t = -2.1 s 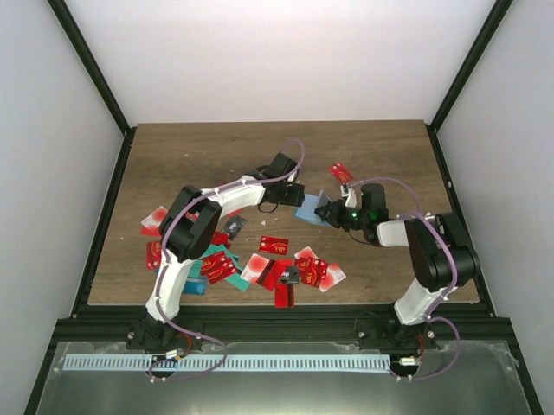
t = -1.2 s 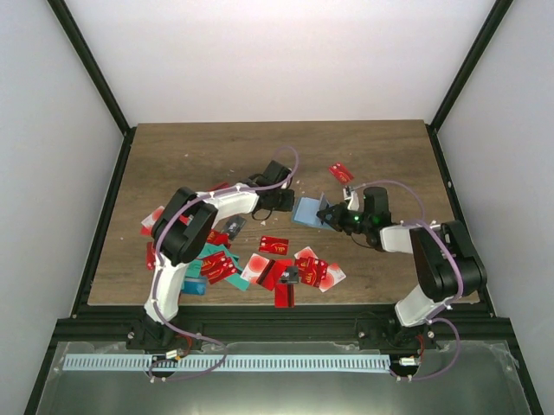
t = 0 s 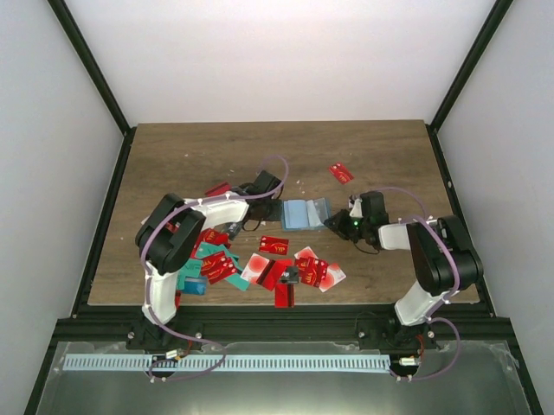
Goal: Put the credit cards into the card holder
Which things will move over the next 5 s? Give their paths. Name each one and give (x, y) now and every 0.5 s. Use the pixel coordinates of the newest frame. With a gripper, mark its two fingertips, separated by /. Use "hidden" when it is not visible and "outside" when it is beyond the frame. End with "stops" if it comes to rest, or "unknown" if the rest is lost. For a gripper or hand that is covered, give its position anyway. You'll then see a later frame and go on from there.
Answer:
robot's left gripper: (272, 211)/(273, 211) (266, 205)/(276, 207) (297, 177)/(306, 179) (311, 206)/(319, 209) (304, 215)/(314, 218) (304, 209)/(315, 211) (292, 211)/(304, 214) (269, 253)/(282, 257) (250, 263)/(262, 267) (251, 283)/(261, 286) (258, 291)/(264, 293)
robot's right gripper: (326, 222)/(328, 224) (324, 214)/(329, 216) (324, 216)/(328, 218) (324, 213)/(328, 215) (316, 206)/(319, 207) (312, 220)/(316, 221) (308, 237)/(312, 237) (299, 270)/(307, 272) (291, 279)/(302, 281) (272, 257)/(283, 257) (269, 262)/(279, 260)

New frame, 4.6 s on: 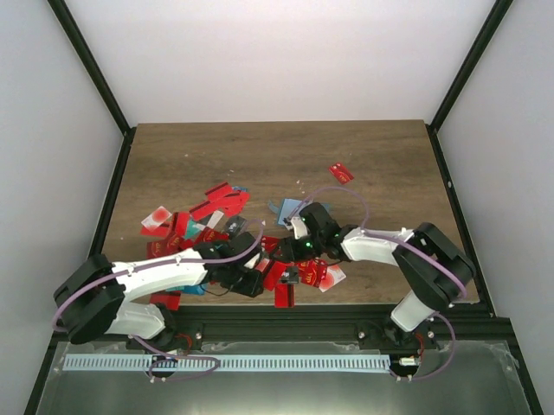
red card with black stripe: (271, 274) (272, 275) (274, 277) (277, 280) (281, 278) (288, 246) (289, 238) (290, 244) (293, 230) (297, 207) (301, 183)
black VIP card: (288, 275) (288, 276) (289, 279) (292, 284) (294, 289) (291, 287) stops
white card with red circle: (256, 267) (259, 266) (262, 266) (267, 265) stops
robot's left gripper: (252, 289)/(263, 292) (261, 289)/(267, 290) (269, 284)/(272, 285) (273, 286)/(273, 286) (273, 281)/(274, 282) (258, 240)/(270, 244) (267, 218)/(281, 230) (278, 242)/(280, 249) (285, 221)/(285, 221) (289, 193)/(289, 193) (292, 190)/(292, 190)
robot's right gripper: (270, 257)/(281, 256) (269, 265)/(279, 263) (269, 265)/(277, 265) (274, 276)/(281, 278) (282, 282)/(282, 282) (292, 245)/(292, 245) (297, 241)/(297, 241) (295, 251)/(295, 251) (298, 236)/(306, 224) (306, 214)/(306, 208) (302, 191)/(301, 187)

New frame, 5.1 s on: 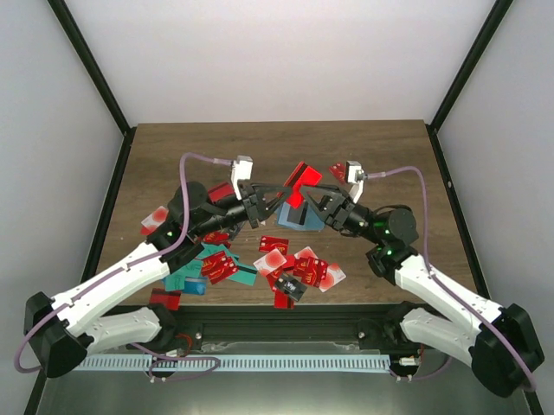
blue card holder: (304, 214) (304, 214) (304, 214) (304, 214) (304, 214) (307, 214) (316, 214) stops
red card with black stripe: (301, 183) (320, 193) (338, 203) (339, 208) (340, 208) (341, 196) (338, 184) (326, 178) (330, 197) (332, 222) (332, 221)
robot's left gripper: (292, 190)/(292, 190) (284, 191)/(296, 196) (275, 220)/(290, 222) (279, 218)/(292, 219) (285, 218)/(297, 218) (305, 213)/(316, 215) (315, 222)/(325, 225) (311, 225)/(320, 229) (317, 214)/(324, 218) (323, 203)/(330, 206) (292, 206)/(304, 208)
robot's right gripper: (301, 188)/(301, 185) (318, 184)/(318, 184) (337, 203)/(337, 203) (339, 208)/(339, 208) (340, 208)/(340, 208) (342, 193)/(342, 193) (334, 183)/(334, 183) (322, 178)/(322, 178) (334, 201)/(334, 201) (333, 225)/(333, 225) (330, 219)/(330, 219)

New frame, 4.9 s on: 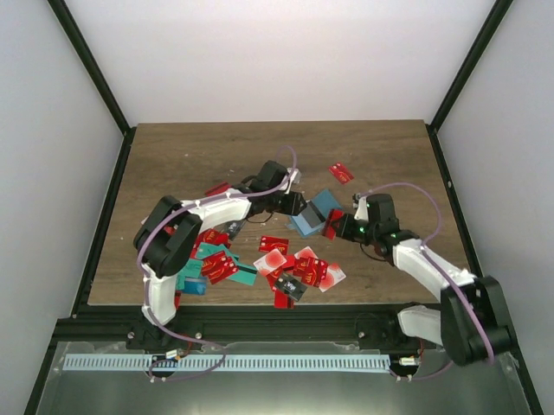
blue card holder: (316, 213) (315, 214) (316, 218) (312, 216) (308, 213) (308, 214) (308, 214) (305, 216) (301, 217) (297, 218) (295, 219)
red card with black stripe: (332, 224) (330, 205) (331, 204) (325, 205) (316, 204) (311, 206) (310, 207) (311, 207) (309, 207) (306, 208) (303, 209)
robot's left gripper: (295, 203)/(306, 206) (285, 219)/(297, 219) (291, 226)/(292, 226) (294, 202)/(295, 202) (292, 207)/(292, 207) (291, 208)/(291, 208) (290, 209)/(290, 209) (287, 214)/(287, 214) (268, 226)/(268, 226) (251, 214)/(257, 216) (278, 203)/(284, 204)
robot's right gripper: (331, 224)/(331, 224) (329, 205)/(329, 205) (332, 203)/(332, 203) (323, 209)/(323, 209) (315, 207)/(315, 207) (310, 206)/(310, 206) (305, 210)/(305, 210) (310, 203)/(310, 203) (306, 209)/(306, 209) stops

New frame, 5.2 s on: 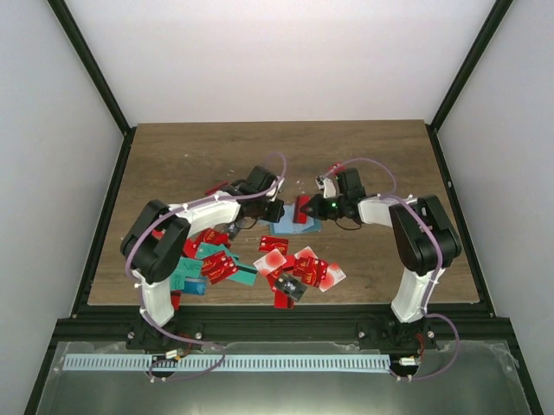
red card with black stripe: (302, 209) (300, 211) (298, 211) (298, 210) (297, 209) (298, 208) (299, 208) (295, 211) (293, 212) (290, 214) (288, 216)
robot's left gripper: (279, 212)/(283, 213) (275, 221)/(278, 221) (276, 220)/(279, 221) (284, 211)/(290, 212) (285, 211)/(287, 211) (278, 208)/(278, 208) (271, 210)/(271, 211) (268, 213)/(270, 213) (255, 219)/(262, 221) (260, 223)/(260, 223) (259, 217)/(260, 217)
robot's right gripper: (301, 210)/(301, 210) (297, 212)/(297, 212) (300, 210)/(300, 210) (297, 209)/(297, 209) (298, 209)/(298, 209) (299, 209)/(299, 209) (299, 208)/(299, 208) (294, 212)/(294, 212) (292, 214)/(292, 214) (289, 214)/(289, 214) (286, 217)/(286, 217)

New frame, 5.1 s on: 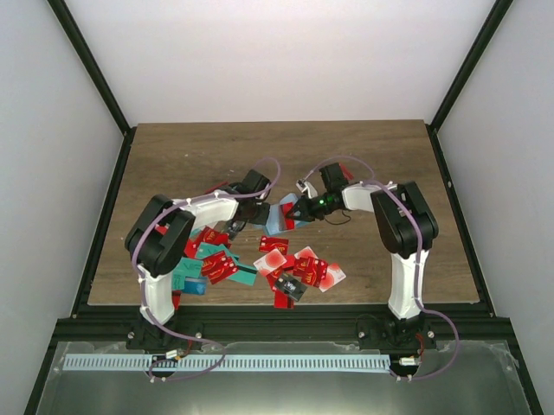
red card with black stripe: (287, 216) (284, 212) (281, 209) (282, 205) (287, 204) (287, 203) (289, 203) (287, 204) (286, 205) (286, 206) (286, 210)
robot's right gripper: (286, 218)/(286, 218) (283, 213)/(283, 213) (279, 210)/(279, 210) (269, 211)/(275, 212) (274, 207)/(284, 208) (276, 206)/(286, 207) (283, 200)/(293, 200) (287, 200)/(289, 200) (287, 202)/(287, 202) (287, 205)/(287, 205) (286, 209)/(286, 209)

